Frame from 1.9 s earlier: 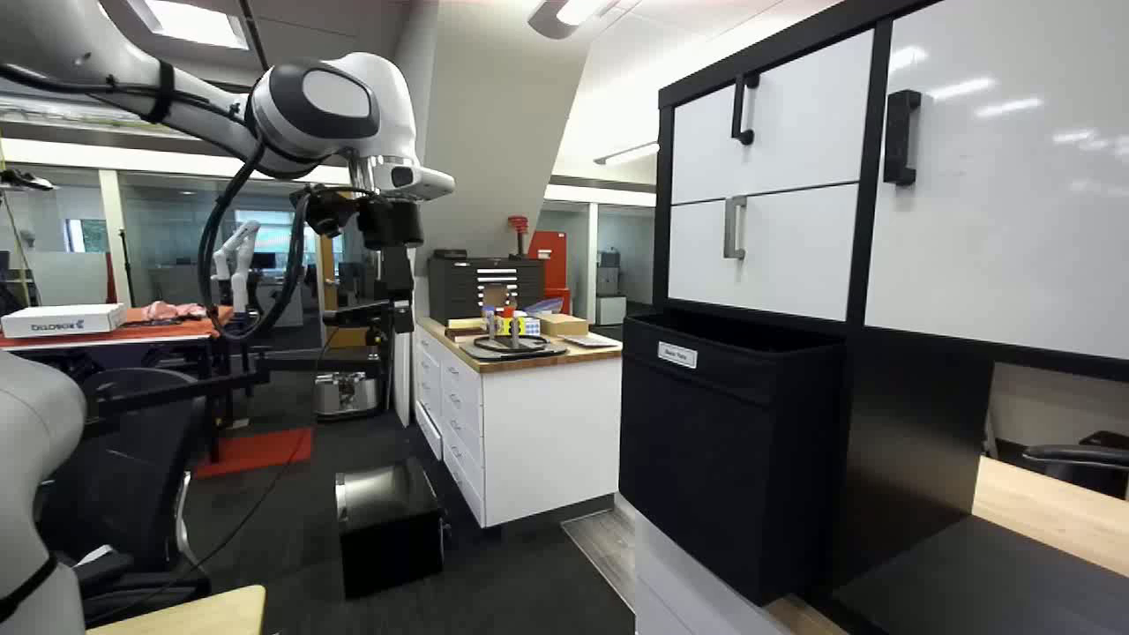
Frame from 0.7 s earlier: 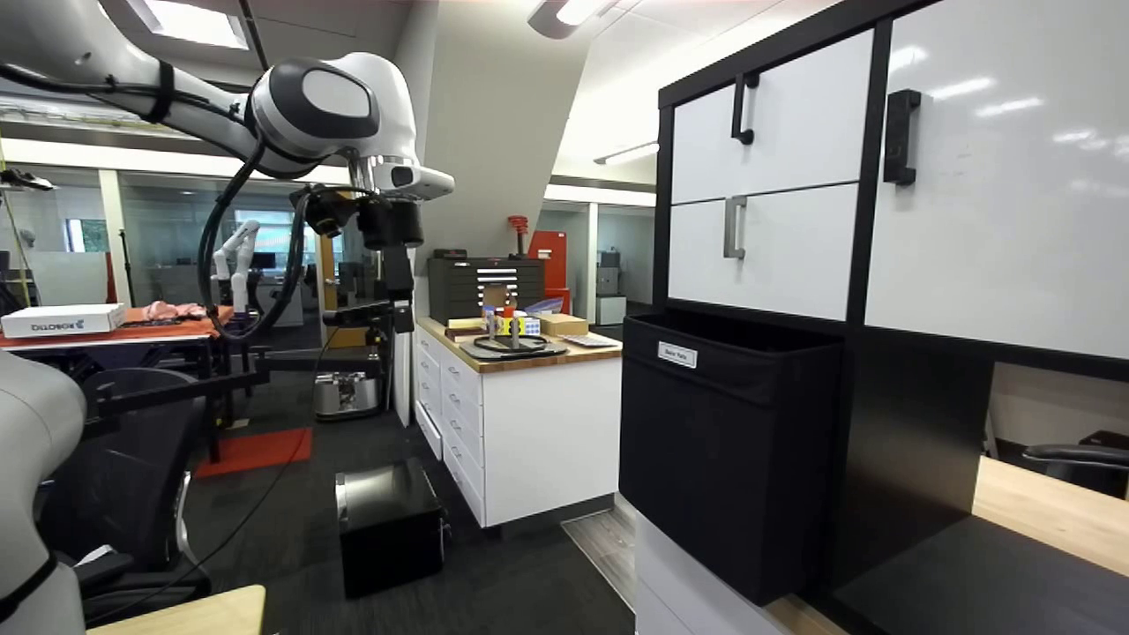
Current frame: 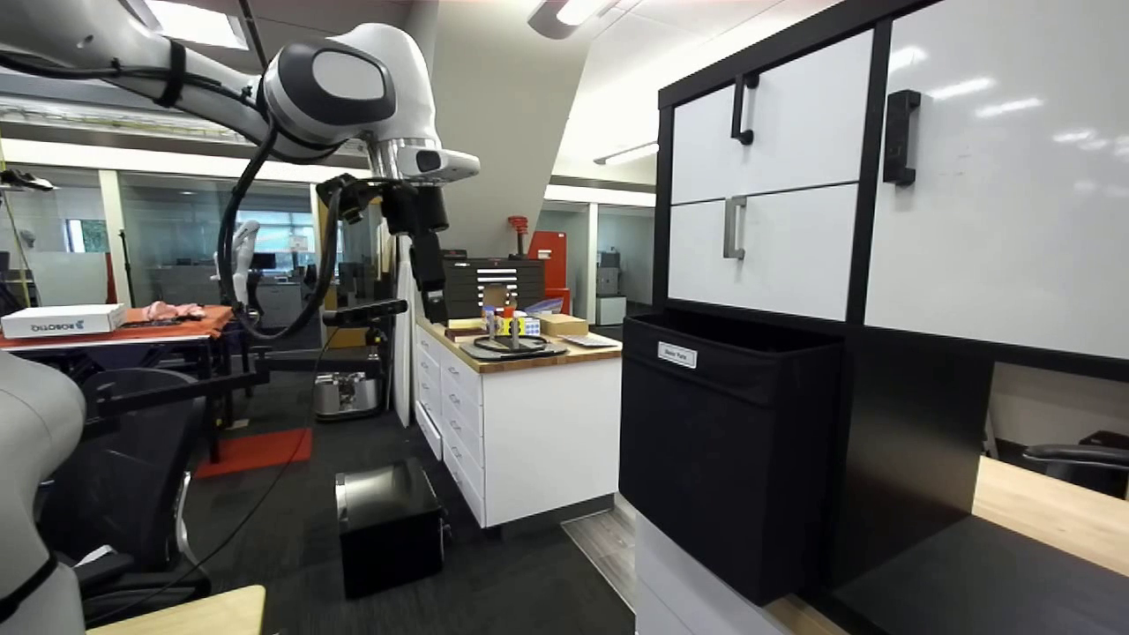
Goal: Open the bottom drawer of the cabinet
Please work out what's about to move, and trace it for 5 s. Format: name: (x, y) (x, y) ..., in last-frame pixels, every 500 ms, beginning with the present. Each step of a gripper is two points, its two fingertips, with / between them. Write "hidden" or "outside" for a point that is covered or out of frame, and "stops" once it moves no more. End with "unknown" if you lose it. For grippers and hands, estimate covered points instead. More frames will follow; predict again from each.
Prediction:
gripper: (441, 321)/(435, 317) (484, 303)/(468, 298) (519, 281)/(494, 280) (519, 282)/(493, 281) (530, 273)/(504, 274) (569, 263)/(542, 270) (613, 259)/(582, 268) (653, 245)/(618, 254) (688, 240)/(650, 249) (724, 231)/(684, 240) (746, 234)/(704, 242)

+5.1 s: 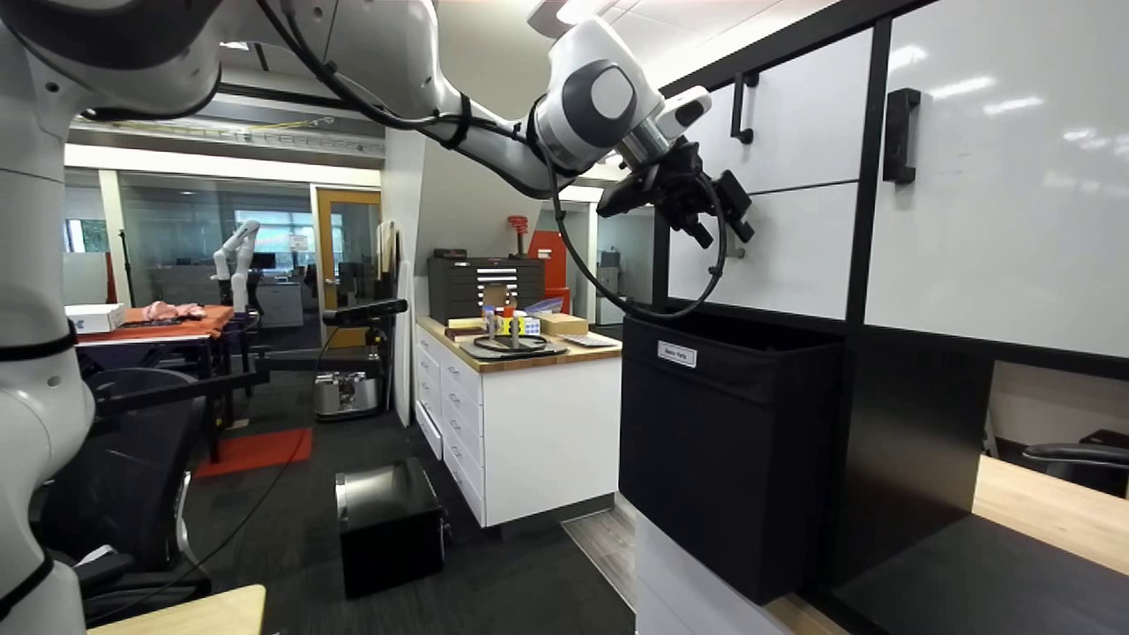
white drawer with silver handle: (760, 250) (760, 250) (760, 250) (752, 250) (737, 250) (721, 251) (707, 252) (697, 252) stops
gripper: (748, 238)/(710, 245) (745, 247)/(727, 249) (736, 248)/(729, 249) (724, 247)/(717, 249) (696, 246)/(689, 248) (663, 246)/(656, 248) (635, 246)/(630, 248) (619, 247)/(614, 249) (605, 283)/(596, 285) (581, 329)/(562, 329) (543, 339)/(526, 338)

